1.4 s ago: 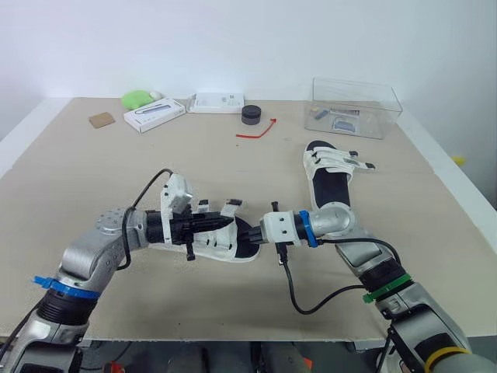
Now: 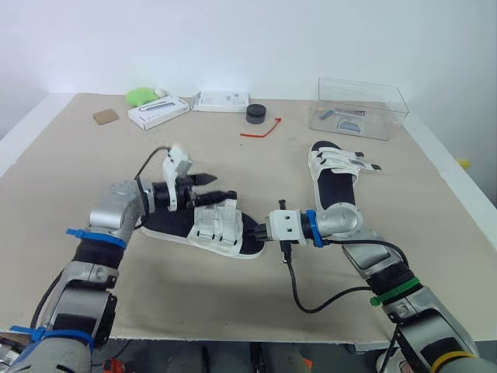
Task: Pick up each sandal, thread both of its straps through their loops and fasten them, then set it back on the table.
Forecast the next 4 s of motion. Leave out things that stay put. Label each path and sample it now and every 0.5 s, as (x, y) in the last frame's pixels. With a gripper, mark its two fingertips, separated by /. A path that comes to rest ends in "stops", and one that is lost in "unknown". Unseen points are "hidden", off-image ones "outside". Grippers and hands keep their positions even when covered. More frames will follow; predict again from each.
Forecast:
white and black sandal: (204, 228) (204, 228) (204, 228) (207, 228) (210, 228) (208, 225) (186, 206) (164, 187) (147, 173)
left gripper: (217, 178)/(237, 195) (247, 193)/(247, 195) (233, 204)/(232, 206) (225, 201)/(223, 212) (217, 198)/(214, 218) (206, 193)/(203, 219) (177, 179)/(183, 198) (149, 166)/(163, 178) (127, 155)/(147, 162)
right gripper: (245, 232)/(245, 236) (245, 232)/(245, 236) (244, 232)/(245, 236) (267, 217)/(265, 231) (290, 202)/(285, 226) (307, 190)/(300, 221) (300, 188)/(291, 218) (293, 185)/(283, 216) (287, 183)/(276, 214)

